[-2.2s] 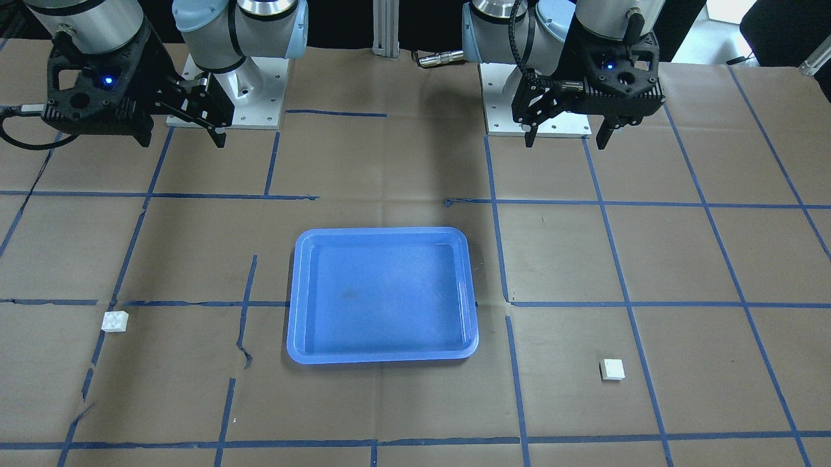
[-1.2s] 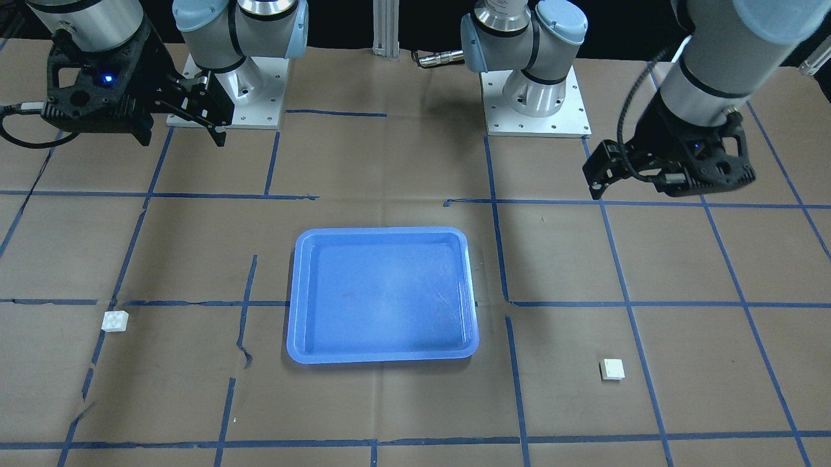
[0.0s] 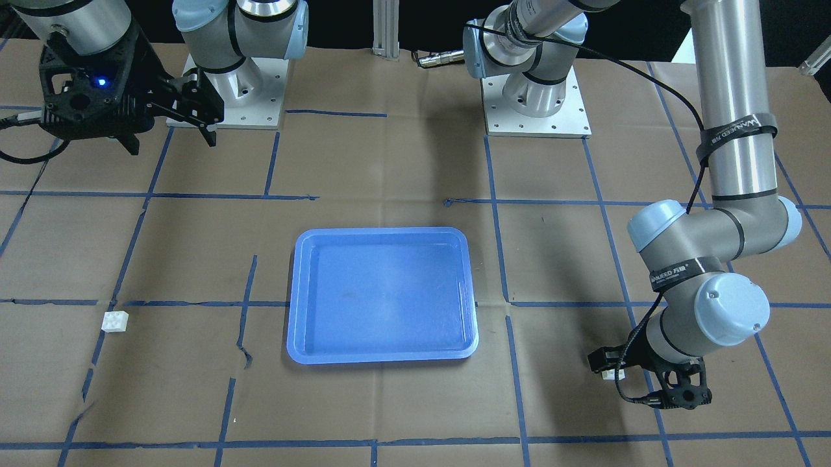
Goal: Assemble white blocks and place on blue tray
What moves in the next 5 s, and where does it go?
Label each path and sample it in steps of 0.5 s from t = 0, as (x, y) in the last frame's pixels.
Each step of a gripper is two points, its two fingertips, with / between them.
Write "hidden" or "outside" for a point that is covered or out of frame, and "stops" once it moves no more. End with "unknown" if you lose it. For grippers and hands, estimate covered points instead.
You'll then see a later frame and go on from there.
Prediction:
small white block: (613, 370) (588, 362) (563, 354) hidden hidden hidden (390, 285) stops
robot's left gripper: (637, 362)/(595, 367) (617, 367)/(593, 370) (594, 360)/(576, 361) (480, 317)/(460, 318) (423, 292)/(405, 286) (398, 293)/(390, 278) (390, 292)/(388, 276) (390, 294)/(389, 278) (391, 301)/(389, 270) (396, 283)/(393, 245) (450, 199)/(431, 160)
robot's right gripper: (209, 143)/(139, 151) (136, 138)/(68, 173) (39, 150)/outside (26, 156)/outside (27, 160)/outside (42, 214)/(8, 272) (54, 265)/(34, 322) (83, 299)/(70, 352) (111, 297)/(103, 345) (118, 295)/(111, 341) (117, 304)/(112, 339)

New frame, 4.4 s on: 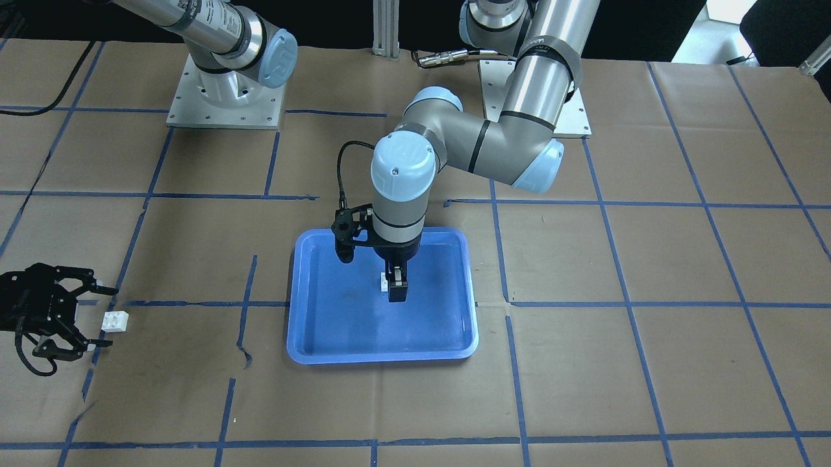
small white block: (116, 322) (113, 323) (111, 325) (130, 321) (180, 312) (276, 299) (325, 292) (346, 289) (363, 285) (371, 281) (371, 280)
robot's left gripper: (393, 293)/(390, 256) (433, 222)/(420, 183) (505, 158)/(460, 127) (560, 145)/(495, 140) (587, 146)/(523, 149) (596, 147)/(532, 151) stops
robot's right gripper: (117, 295)/(111, 342) (118, 302)/(112, 340) (114, 314)/(111, 334) (106, 315)/(102, 335) (182, 298)/(179, 318) (287, 284)/(286, 304) (338, 281)/(337, 298) (360, 281)/(358, 298) (363, 276)/(361, 293) (372, 270)/(371, 287) (373, 270)/(373, 286)

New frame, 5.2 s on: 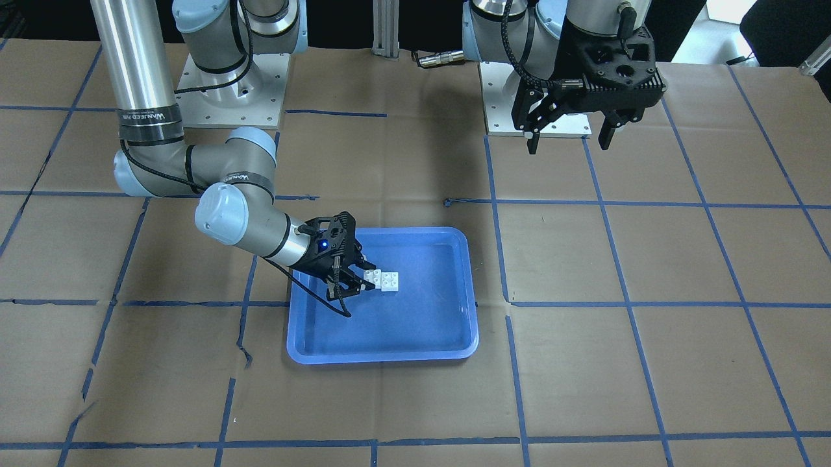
robot's right gripper: (373, 270)/(373, 286) (374, 270)/(372, 287) (374, 271)/(372, 287) (374, 270)/(372, 287) (374, 267)/(372, 290) (374, 268)/(372, 290) (373, 269)/(370, 295) (356, 274)/(343, 319) (310, 250)/(275, 295) (270, 206)/(212, 234) (227, 147)/(158, 149)

